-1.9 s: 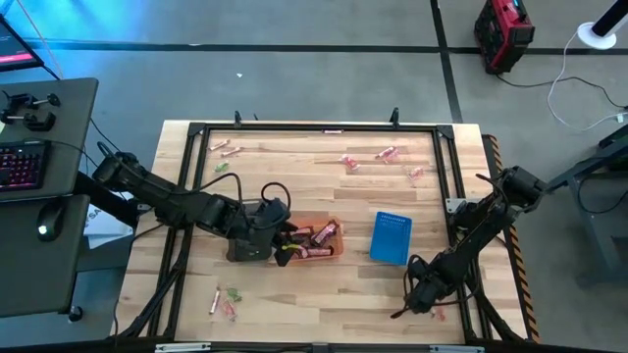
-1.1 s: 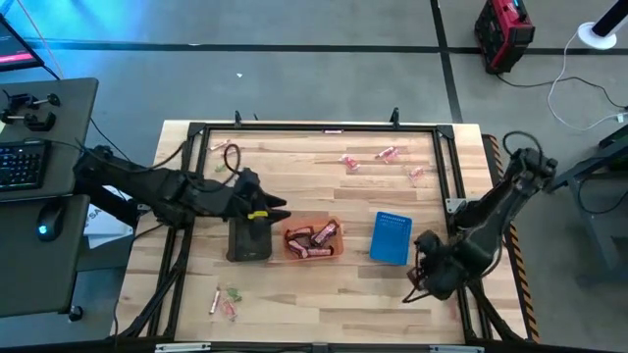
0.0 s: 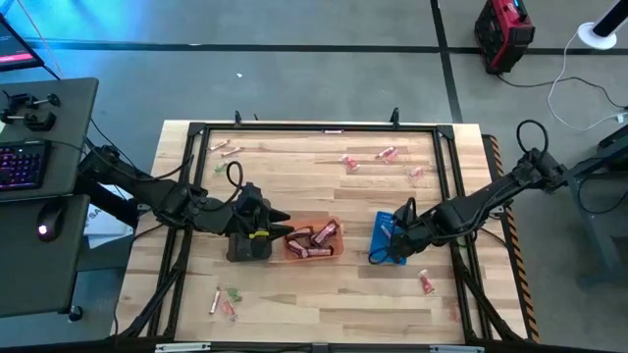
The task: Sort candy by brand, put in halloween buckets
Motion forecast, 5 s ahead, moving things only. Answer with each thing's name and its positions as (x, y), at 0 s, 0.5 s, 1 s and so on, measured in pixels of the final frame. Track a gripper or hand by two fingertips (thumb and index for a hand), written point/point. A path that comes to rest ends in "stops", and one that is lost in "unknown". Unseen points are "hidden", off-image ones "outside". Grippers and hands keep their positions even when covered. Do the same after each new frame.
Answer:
red candy packet: (426, 282) hidden hidden hidden hidden hidden hidden hidden (258, 230) stops
robot's left gripper: (290, 217)/(294, 228) (290, 218)/(294, 229) (291, 216)/(295, 227) (290, 218)/(294, 229) (266, 181)/(269, 190) (264, 177)/(266, 187) (264, 178)/(267, 188) (261, 171)/(265, 180) (259, 137)/(266, 143) (263, 103)/(272, 105) (262, 90)/(269, 93)
robot's right gripper: (394, 248)/(404, 239) (429, 291)/(440, 281) (423, 282)/(434, 274) (425, 281)/(426, 281) (371, 259)/(371, 259) (279, 233)/(279, 233) (252, 234)/(252, 233) (264, 233)/(268, 218) (304, 181)/(306, 167) (332, 130)/(340, 126) (329, 127)/(330, 127)

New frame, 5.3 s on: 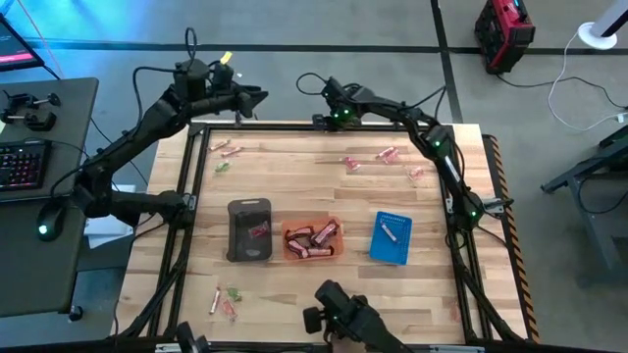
pink and white candy roll: (333, 131) hidden hidden hidden (353, 132) (383, 134) (413, 136) stops
hand on the right: (334, 337)/(345, 329) (340, 335)/(352, 326) (347, 332)/(359, 323) (348, 332)/(360, 322) (349, 331)/(361, 321) (374, 332)/(385, 320) (399, 333)/(408, 320) outside (423, 332)/(438, 328) (421, 320)/(437, 320) (419, 325)/(435, 325)
robot's right gripper: (328, 133)/(328, 133) (324, 132)/(324, 132) (337, 135)/(337, 135) (356, 128)/(356, 128) (339, 136)/(339, 136) (358, 133)/(358, 133) (388, 136)/(388, 136) (403, 134)/(403, 134) (418, 133)/(418, 133) (415, 126)/(421, 133) (413, 132)/(419, 138)

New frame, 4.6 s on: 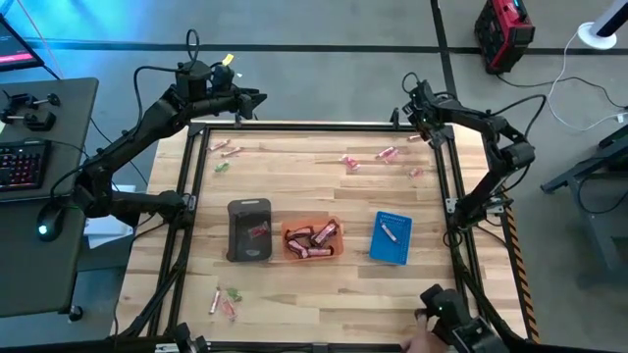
robot's left gripper: (259, 92)/(266, 95) (258, 91)/(265, 95) (249, 90)/(257, 94) (247, 89)/(255, 93) (247, 90)/(255, 94) (248, 94)/(256, 98) (250, 92)/(257, 96) (260, 88)/(264, 93) (282, 121)/(282, 123) (300, 169)/(303, 173) (298, 159)/(301, 163)
robot's right gripper: (415, 126)/(420, 133) (414, 136)/(419, 142) (415, 141)/(418, 148) (415, 136)/(418, 144) (415, 137)/(418, 145) (415, 143)/(418, 147) (412, 145)/(413, 145) (387, 139)/(387, 139) (397, 221)/(398, 220) (395, 247)/(396, 247) (391, 248)/(397, 245)

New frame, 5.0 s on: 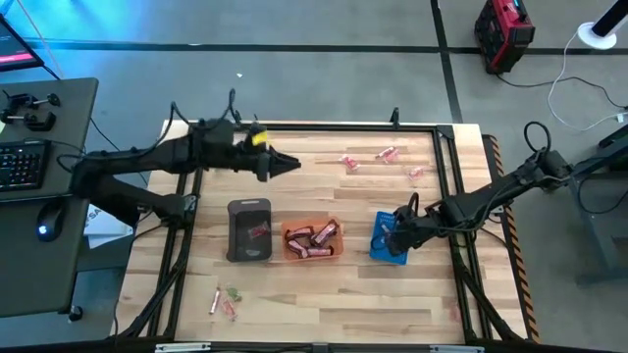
pink and white candy roll: (385, 153) (385, 153) hidden (385, 153) (384, 153) (383, 153) hidden hidden hidden (389, 241) (389, 241)
robot's left gripper: (298, 159)/(301, 163) (259, 128)/(263, 134) (254, 128)/(258, 134) (259, 131)/(264, 137) (264, 132)/(269, 138) (264, 133)/(269, 139) (264, 132)/(269, 139) (264, 131)/(269, 137) (265, 131)/(269, 138) (269, 139)/(274, 144) (244, 155)/(253, 161)
robot's right gripper: (391, 248)/(397, 245) (367, 222)/(376, 223) (377, 142)/(388, 147) (375, 151)/(384, 157) (381, 150)/(386, 154) (372, 154)/(373, 155) (381, 184)/(382, 184) (399, 242)/(400, 242) (390, 242)/(399, 240) (388, 229)/(399, 224) (383, 197)/(393, 193)

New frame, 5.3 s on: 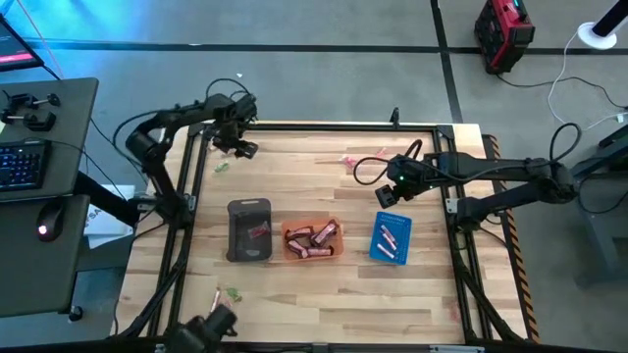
pink and white candy roll: (232, 152) (231, 150) (231, 149) (231, 150) hidden hidden hidden (385, 228) (384, 237) stops
green wrapped candy: (222, 168) (222, 168) (222, 168) (222, 170) (222, 186) (223, 197) stops
robot's left gripper: (227, 154)/(236, 158) (228, 151)/(237, 156) (233, 143)/(240, 150) (230, 148)/(236, 155) (260, 149)/(261, 149) (328, 177)/(328, 177) (380, 216)/(380, 216) (390, 219)/(390, 227) (327, 180)/(330, 189) (245, 137)/(254, 144) (222, 133)/(231, 139)
robot's right gripper: (381, 199)/(391, 194) (376, 199)/(387, 194) (374, 199)/(385, 195) (374, 199)/(384, 196) (374, 192)/(384, 188) (385, 174)/(395, 171) (395, 164)/(404, 162) (395, 165)/(404, 162) (395, 165)/(404, 162) (392, 165)/(402, 161) (386, 170)/(396, 166)

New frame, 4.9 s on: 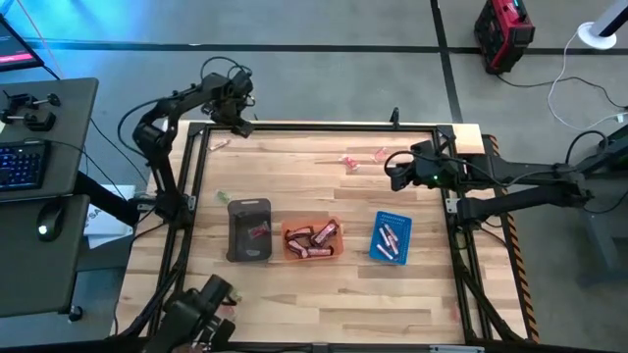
pink and white candy roll: (220, 145) (220, 145) (221, 146) hidden hidden hidden hidden (378, 233) stops
robot's left gripper: (224, 128)/(233, 134) (212, 142)/(221, 148) (220, 149)/(221, 150) (244, 124)/(244, 124) (340, 186)/(340, 186) (396, 230)/(396, 232) (377, 228)/(378, 238) (286, 225)/(290, 239) (206, 280)/(216, 289) (209, 298)/(221, 304) (211, 295)/(215, 298)
robot's right gripper: (387, 169)/(396, 166) (385, 171)/(395, 168) (385, 172)/(394, 169) (384, 177)/(393, 173) (384, 169)/(391, 163) (402, 151)/(408, 144) (401, 153)/(407, 147) (397, 164)/(404, 160) (389, 176)/(397, 171) (393, 182)/(401, 175) (393, 181)/(401, 174)

